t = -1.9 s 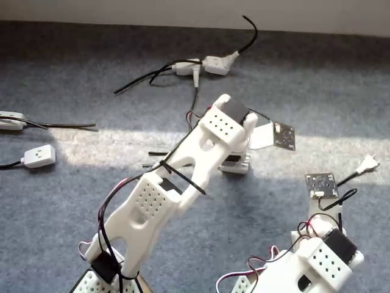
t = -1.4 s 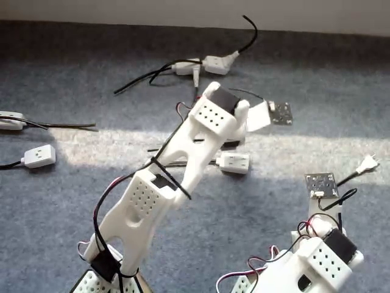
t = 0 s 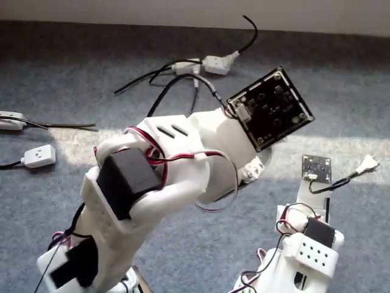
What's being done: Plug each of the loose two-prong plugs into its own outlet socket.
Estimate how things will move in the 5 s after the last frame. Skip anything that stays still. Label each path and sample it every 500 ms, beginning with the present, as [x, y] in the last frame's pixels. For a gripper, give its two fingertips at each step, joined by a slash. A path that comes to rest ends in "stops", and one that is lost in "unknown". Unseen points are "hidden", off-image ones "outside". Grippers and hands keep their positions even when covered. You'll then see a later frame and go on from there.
white two-prong plug with black cord: hidden hidden [224, 155] [211, 155] [220, 164] [230, 175] [231, 175] [231, 174] [231, 172] [216, 191] [205, 204]
left gripper: [259, 133]/[272, 143] [238, 147]/[250, 157] [217, 154]/[228, 163] [205, 155]/[217, 163] [214, 165]/[225, 173] [225, 176]/[234, 185] [225, 175]/[235, 184] [225, 174]/[234, 182] [224, 174]/[234, 181] [210, 188]/[219, 196] [192, 196]/[209, 216]
right gripper: [289, 209]/[294, 210] [271, 186]/[275, 186] [260, 167]/[265, 167] [251, 168]/[255, 167] [232, 185]/[236, 183] [224, 188]/[227, 186] [224, 183]/[228, 182] [232, 176]/[236, 174] [240, 169]/[244, 167] [250, 167]/[255, 165] [257, 166]/[261, 165]

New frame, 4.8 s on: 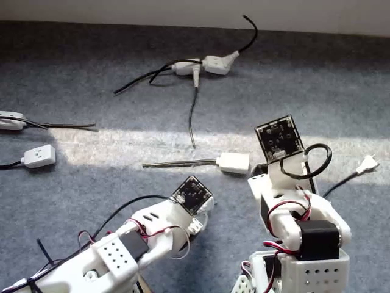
left gripper: [199, 198]/[209, 208] [191, 191]/[210, 208] [190, 183]/[213, 194] [192, 190]/[211, 204] [193, 194]/[209, 210] [193, 195]/[209, 210] [193, 195]/[209, 211] [194, 195]/[208, 211] [195, 196]/[209, 211] [198, 198]/[211, 212] [198, 198]/[210, 212]

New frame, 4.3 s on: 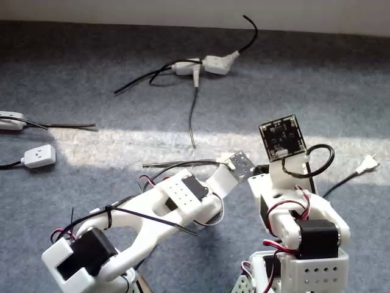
white two-prong plug with black cord: hidden hidden hidden hidden hidden [246, 149] [251, 152] [250, 163] [246, 173] [238, 183] [232, 180]
left gripper: [198, 198]/[211, 212] [198, 198]/[211, 212] [199, 198]/[210, 211] [201, 198]/[211, 209] [206, 192]/[217, 202] [236, 151]/[250, 160] [246, 143]/[263, 152] [246, 154]/[261, 168] [245, 163]/[255, 185] [238, 173]/[247, 195] [229, 169]/[239, 188]
right gripper: [257, 167]/[261, 165] [254, 167]/[258, 166] [251, 168]/[255, 167] [250, 168]/[255, 167] [250, 170]/[254, 169] [306, 160]/[310, 160] [321, 153]/[325, 153] [292, 144]/[296, 144] [260, 140]/[264, 139] [246, 145]/[250, 143] [239, 135]/[243, 134]

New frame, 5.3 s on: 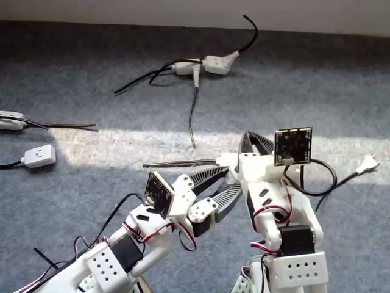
white two-prong plug with black cord: [232, 178] [225, 181] [230, 176] [238, 169] hidden hidden hidden hidden hidden hidden [119, 121]
left gripper: [228, 167]/[241, 184] [226, 170]/[240, 181] [229, 165]/[243, 177] [236, 158]/[250, 171] [244, 154]/[254, 167] [244, 155]/[249, 169] [237, 152]/[238, 167] [234, 153]/[235, 168] [237, 156]/[238, 170] [212, 125]/[215, 140] [146, 110]/[156, 122]
right gripper: [246, 132]/[250, 131] [246, 138]/[250, 137] [266, 148]/[270, 148] [287, 163]/[291, 163] [287, 186]/[291, 187] [284, 199]/[288, 200] [284, 199]/[288, 200] [284, 199]/[288, 200] [284, 199]/[288, 200] [276, 198]/[280, 198] [260, 194]/[264, 195]

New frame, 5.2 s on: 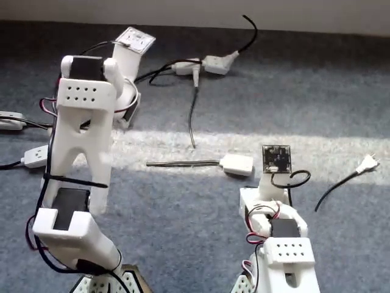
white two-prong plug with black cord: [119, 121] [118, 134] [120, 140] hidden [158, 159] [170, 164] [189, 170] hidden hidden hidden hidden
white outlet socket with black cord: [237, 164] [236, 160] [232, 143] [228, 129] [224, 121] stops
left gripper: [115, 114]/[128, 123] [115, 128]/[128, 138] [127, 138]/[142, 145] [147, 150]/[162, 156] [151, 158]/[166, 165] [163, 160]/[177, 169] [189, 154]/[200, 165] [208, 131]/[219, 142] [216, 119]/[226, 130] [216, 115]/[227, 126] [217, 119]/[227, 129]
right gripper: [253, 193]/[257, 193] [250, 174]/[254, 174] [248, 155]/[252, 155] [243, 140]/[247, 140] [243, 132]/[248, 132] [254, 132]/[258, 133] [260, 132]/[264, 133] [267, 132]/[271, 134] stops

